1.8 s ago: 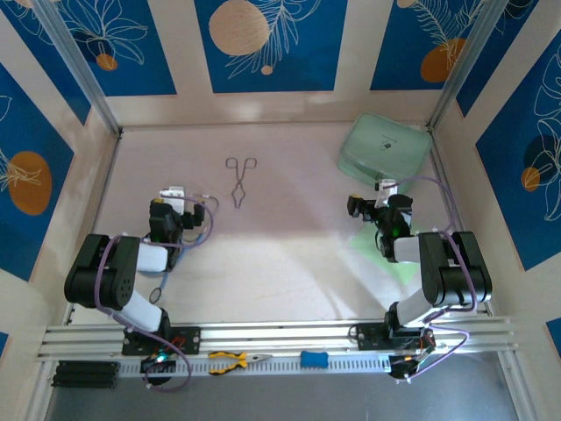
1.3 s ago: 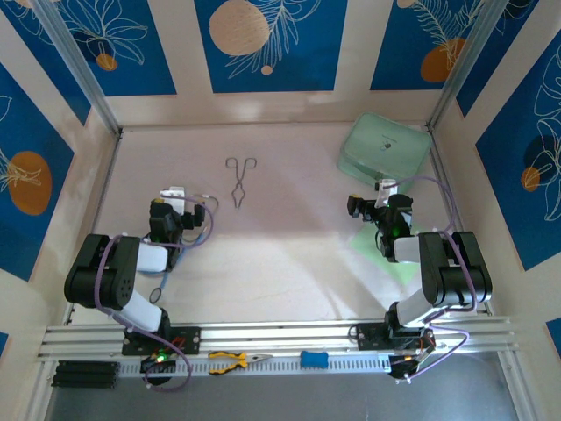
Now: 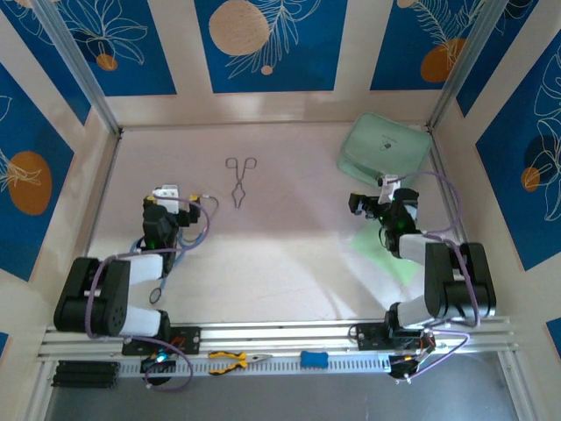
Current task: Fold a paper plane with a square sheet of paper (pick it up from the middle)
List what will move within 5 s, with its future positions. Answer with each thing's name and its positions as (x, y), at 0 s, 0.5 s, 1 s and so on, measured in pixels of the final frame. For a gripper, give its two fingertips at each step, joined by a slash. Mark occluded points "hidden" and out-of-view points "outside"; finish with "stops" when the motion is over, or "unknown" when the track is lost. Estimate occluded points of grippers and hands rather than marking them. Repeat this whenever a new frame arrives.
light green square paper: (393, 245) (393, 245) (393, 245) (392, 245) (391, 244) (379, 249) (361, 255) (344, 257) (342, 256) (331, 254) (315, 249)
robot's left gripper: (159, 196)/(190, 196) (153, 189)/(184, 182) (177, 211)/(202, 200) (178, 215)/(202, 203) (181, 220)/(205, 207) (182, 213)/(206, 201) (193, 216)/(214, 205) (192, 223)/(214, 211) (195, 222)/(215, 211) (199, 226)/(218, 213) (200, 230)/(218, 217)
robot's right gripper: (356, 194)/(384, 194) (370, 204)/(392, 222) (368, 222)/(387, 245) (366, 230)/(385, 253) (356, 225)/(378, 244) (341, 232)/(364, 250) (324, 242)/(348, 257) (301, 253)/(327, 264) (319, 237)/(344, 252) (320, 248)/(344, 265) (302, 245)/(326, 260)

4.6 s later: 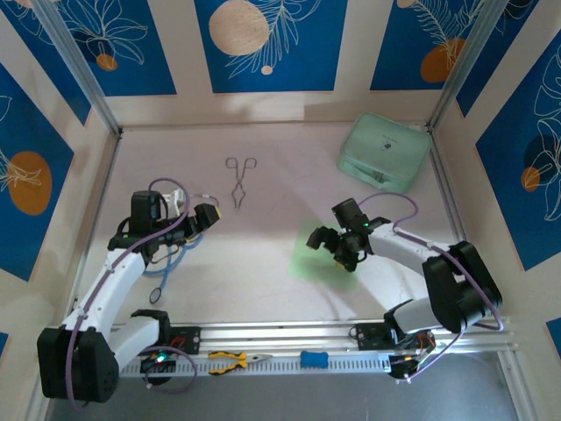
light green square paper: (329, 253) (311, 248) (302, 248) (293, 248) (285, 254) stops
robot's left gripper: (200, 228)/(218, 215) (200, 230)/(218, 217) (200, 229)/(218, 215) (205, 228)/(222, 216) (222, 234)/(242, 226) (247, 235)/(270, 234) (260, 240)/(286, 242) (267, 246)/(293, 248) stops
robot's right gripper: (313, 248)/(338, 263) (298, 243)/(321, 258) (289, 244)/(312, 258) (279, 243)/(302, 256) (274, 250)/(297, 261) (313, 237)/(335, 253) (322, 242)/(345, 257) (323, 243)/(346, 259) (323, 243)/(346, 259) (324, 245)/(347, 261) (325, 247)/(348, 264)

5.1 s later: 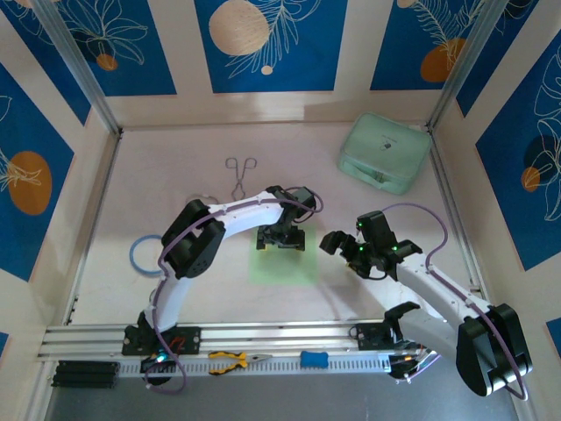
light green square paper: (284, 254) (285, 254) (286, 254) (286, 254) (289, 251) (300, 243) (304, 243) (300, 249) (295, 252) (291, 253) (288, 254)
robot's left gripper: (268, 250)/(294, 251) (268, 250)/(294, 251) (269, 250)/(295, 252) (274, 249)/(292, 251) (281, 245)/(294, 246) (292, 238)/(300, 234) (293, 240)/(299, 235) (289, 245)/(296, 240) (278, 249)/(290, 244) (273, 250)/(283, 246) (269, 249)/(279, 247)
robot's right gripper: (325, 247)/(348, 264) (325, 248)/(348, 264) (325, 246)/(348, 263) (326, 247)/(348, 264) (329, 248)/(352, 266) (333, 232)/(354, 249) (327, 235)/(345, 251) (321, 236)/(339, 251) (316, 240)/(333, 254) (312, 245)/(324, 254) (310, 245)/(321, 254)

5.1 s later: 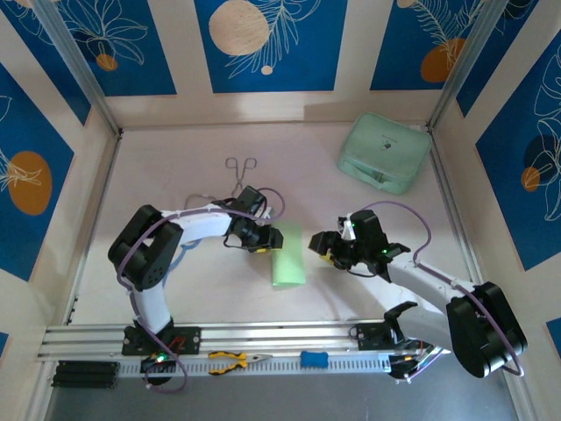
robot's right gripper: (310, 246)/(321, 254) (309, 247)/(320, 256) (309, 248)/(320, 256) (309, 249)/(321, 257) (309, 248)/(321, 257) (310, 248)/(322, 257) (310, 249)/(322, 259) (308, 253)/(320, 261) (304, 258)/(305, 258) (293, 250)/(293, 250) (292, 251)/(293, 251)

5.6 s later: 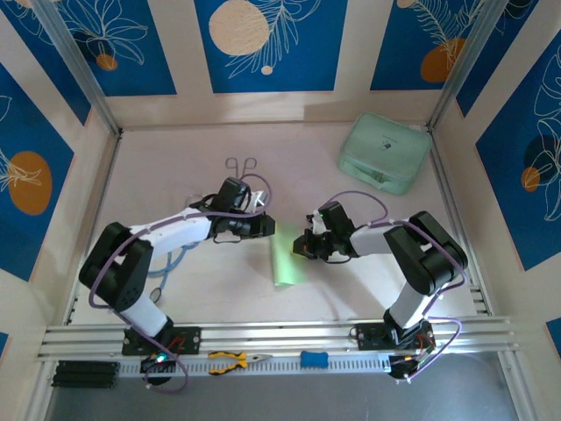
robot's left gripper: (272, 232)/(275, 231) (284, 241)/(284, 241) (276, 254)/(276, 254) (277, 249)/(277, 249) (278, 265)/(279, 265) (273, 267)/(274, 267) (276, 278)/(277, 277) (271, 280)/(272, 280) (281, 277)/(281, 277) (275, 287)/(275, 287) (276, 265)/(276, 265)

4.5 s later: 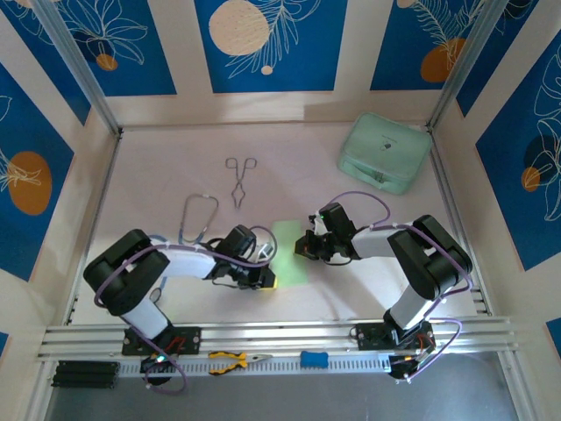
robot's left gripper: (275, 287)/(275, 287) (276, 264)/(277, 264) (278, 248)/(278, 247) (276, 251)/(277, 251) (278, 244)/(278, 244) (276, 244)/(276, 244) (275, 239)/(276, 238) (274, 236)/(274, 236) (272, 229)/(272, 229) (271, 228)/(271, 227) (270, 225)/(270, 225)

